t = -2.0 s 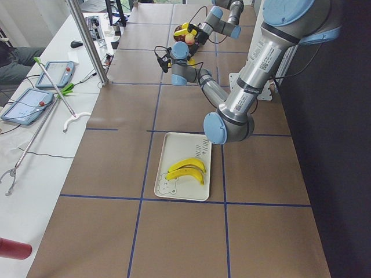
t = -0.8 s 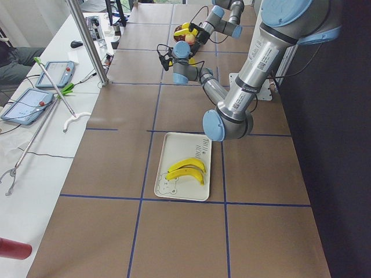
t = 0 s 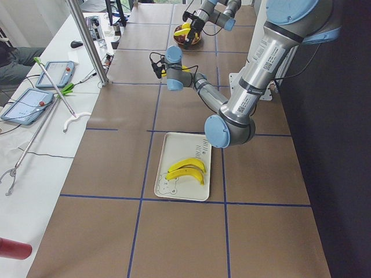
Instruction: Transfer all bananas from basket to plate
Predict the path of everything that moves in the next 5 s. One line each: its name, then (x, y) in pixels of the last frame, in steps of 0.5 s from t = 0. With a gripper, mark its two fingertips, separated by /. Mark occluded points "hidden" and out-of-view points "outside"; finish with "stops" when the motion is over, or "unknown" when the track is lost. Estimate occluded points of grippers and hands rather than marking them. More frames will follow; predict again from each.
yellow banana: (176, 70) (178, 98) (180, 125) (184, 134) (184, 140) (184, 146) (185, 151) stops
robot's left gripper: (170, 75)/(167, 70) (167, 99)/(166, 94) (176, 129)/(175, 123) (178, 138)/(177, 132) (177, 148)/(177, 136) (177, 147)/(176, 132) (177, 145)/(176, 130) (177, 144)/(176, 129) stops
robot's right gripper: (185, 45)/(185, 48) (176, 27)/(177, 30) (173, 20)/(173, 21) (173, 19)/(172, 18) (174, 19)/(173, 18) (177, 21)/(176, 19) (180, 23)/(180, 21) (186, 27)/(185, 24) (189, 31)/(188, 28) (190, 32)/(189, 29) (192, 31)/(191, 30)

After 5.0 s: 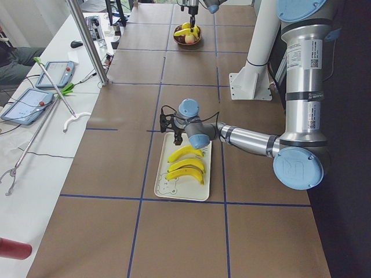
yellow banana: (185, 32) (184, 27) (182, 22) (182, 34) (182, 52) (188, 59) (192, 63) (192, 64) (188, 66) (183, 67) (182, 80)
robot's left gripper: (175, 142)/(174, 127) (174, 142)/(173, 127) (173, 140)/(172, 125) (171, 117)/(167, 102) (173, 85)/(167, 70) (182, 71)/(176, 57) (184, 68)/(180, 54) (187, 67)/(184, 58) (186, 64)/(184, 59) (182, 66)/(181, 61) (173, 83)/(171, 79)
robot's right gripper: (192, 31)/(191, 30) (191, 30)/(190, 29) (189, 21)/(189, 20) (179, 28)/(180, 29) (189, 51)/(189, 52) (197, 62)/(196, 63) (198, 64)/(197, 64) (198, 64)/(197, 64) (198, 63)/(197, 64) (198, 59)/(196, 61) (194, 51)/(193, 53)

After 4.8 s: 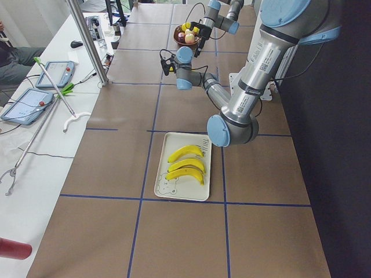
yellow banana: (180, 68) (183, 93) (185, 117) (184, 126) (182, 131) (180, 134) stops
robot's left gripper: (176, 72)/(174, 68) (175, 101)/(174, 96) (184, 126)/(183, 121) (182, 133)/(180, 128) (179, 139)/(176, 130) (176, 143)/(173, 129) (170, 148)/(168, 133) (157, 177)/(160, 159) (161, 201)/(166, 181) (170, 206)/(172, 184) (168, 204)/(170, 182)
robot's right gripper: (197, 54)/(195, 56) (188, 45)/(187, 46) (177, 32)/(178, 31) (175, 26)/(175, 23) (176, 24)/(175, 21) (177, 22)/(176, 19) (178, 19)/(176, 15) (180, 9)/(177, 5) (185, 0)/outside outside outside

